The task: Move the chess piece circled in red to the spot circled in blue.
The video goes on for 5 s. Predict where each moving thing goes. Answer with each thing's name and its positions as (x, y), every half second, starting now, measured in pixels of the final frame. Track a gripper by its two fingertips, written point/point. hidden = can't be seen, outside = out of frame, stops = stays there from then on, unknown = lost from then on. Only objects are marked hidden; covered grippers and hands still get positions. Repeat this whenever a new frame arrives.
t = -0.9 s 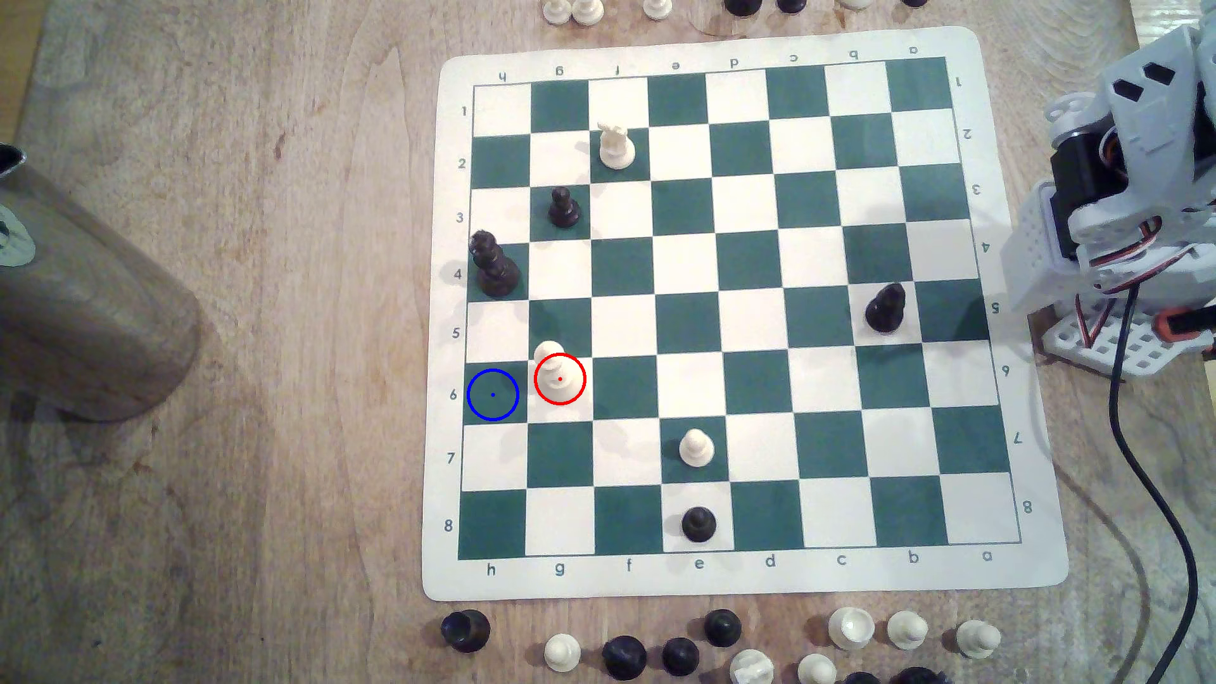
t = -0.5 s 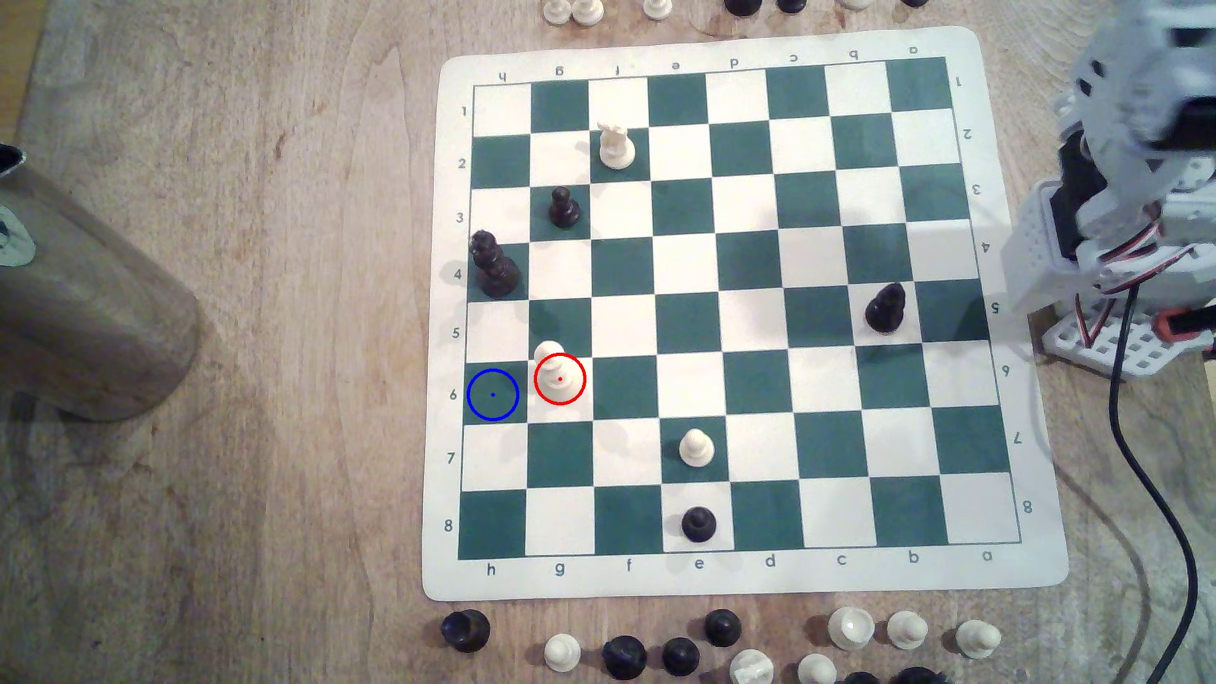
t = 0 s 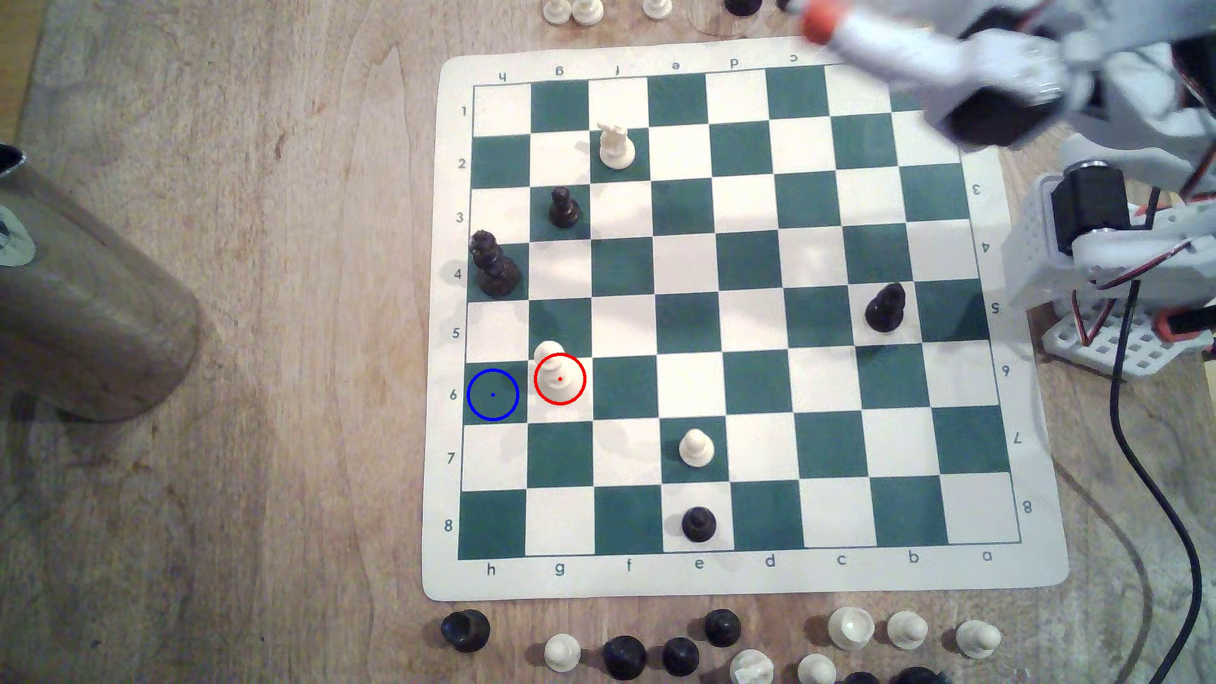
white chess piece: (555, 371) (555, 371) (555, 371) (555, 371) (555, 371) (555, 371) (555, 371) (533, 370) (507, 369) (492, 372) (488, 376)
gripper: (740, 28)/(740, 28) (675, 197)/(677, 205) (646, 270)/(652, 294) (596, 306)/(602, 341) (569, 324)/(575, 364) (544, 341)/(549, 380) (535, 350)/(540, 386) (532, 352)/(534, 368) (519, 346)/(521, 362) (479, 358)/(481, 375) (466, 354)/(467, 370)

